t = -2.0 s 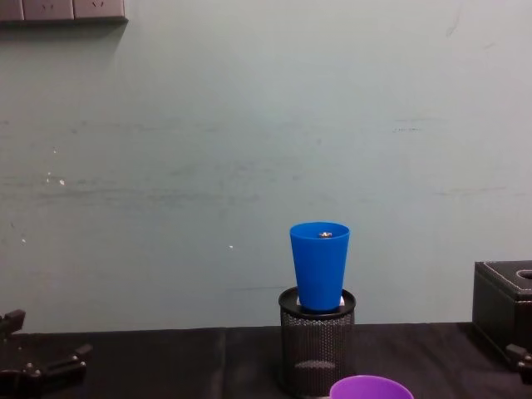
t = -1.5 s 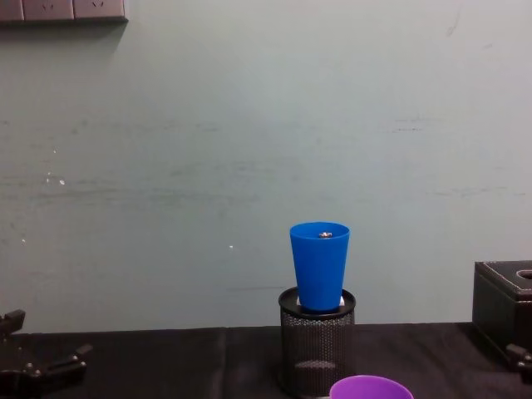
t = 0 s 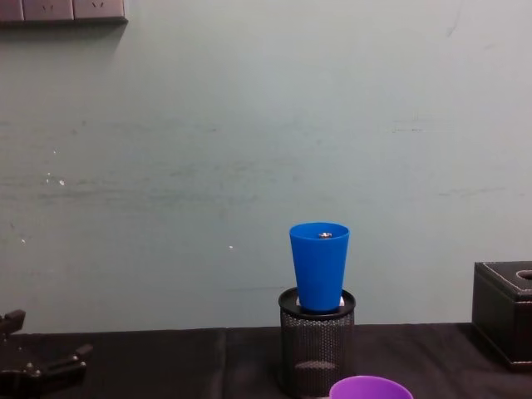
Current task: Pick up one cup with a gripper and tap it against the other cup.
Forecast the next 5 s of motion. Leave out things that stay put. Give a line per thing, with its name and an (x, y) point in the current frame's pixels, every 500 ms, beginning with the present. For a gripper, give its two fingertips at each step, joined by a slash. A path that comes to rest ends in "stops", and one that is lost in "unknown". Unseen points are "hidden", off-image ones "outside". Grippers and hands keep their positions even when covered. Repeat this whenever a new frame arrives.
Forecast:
purple plastic cup: (371, 392) (371, 392) (370, 392) (366, 392) (364, 391) (364, 381) (364, 345) (361, 292) (360, 284) stops
robot's right gripper: outside outside/(418, 397) outside/(389, 387) outside/(381, 386) outside/(377, 389) outside/(373, 379) (324, 320)/(368, 296) (319, 258)/(364, 240) (320, 264)/(365, 245) stops

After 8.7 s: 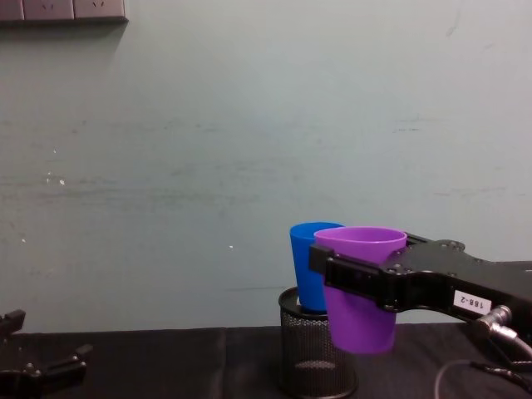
purple plastic cup: (360, 288) (360, 288) (360, 288) (360, 288) (343, 294) (333, 273) (327, 256) (327, 240) (328, 234) (328, 227) (328, 228)
robot's right gripper: (320, 266)/(365, 248) (320, 266)/(364, 248) (320, 266)/(364, 248) (320, 266)/(364, 248) (305, 274)/(349, 256) (299, 256)/(341, 242) (294, 239)/(335, 226) (296, 223)/(337, 211) (298, 217)/(338, 206) (298, 210)/(337, 199) (297, 211)/(337, 200)

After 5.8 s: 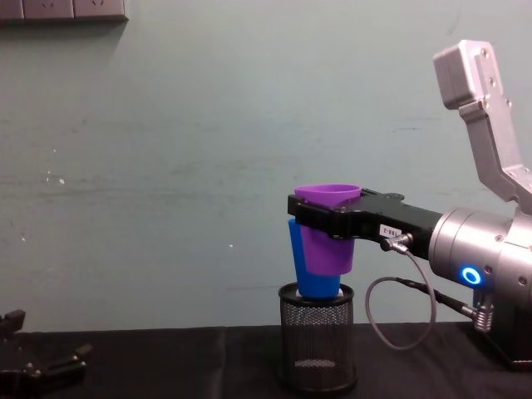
purple plastic cup: (328, 229) (328, 229) (328, 229) (328, 229) (328, 229) (328, 229) (328, 229) (328, 229) (328, 229) (328, 238) (327, 263)

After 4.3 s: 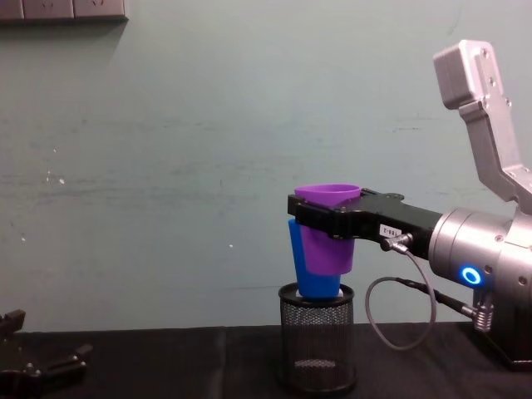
purple plastic cup: (328, 229) (328, 253) (327, 278) (336, 326) (356, 380) (361, 390) (359, 393) (354, 395) stops
robot's right gripper: (297, 211)/(337, 201) (296, 211)/(336, 199) (289, 222)/(331, 208) (298, 311)/(343, 291) (317, 377)/(363, 354) outside/(369, 386) outside/(367, 395) outside/(374, 392) (309, 363)/(375, 331) (367, 305)/(436, 286) (450, 326)/(523, 315)

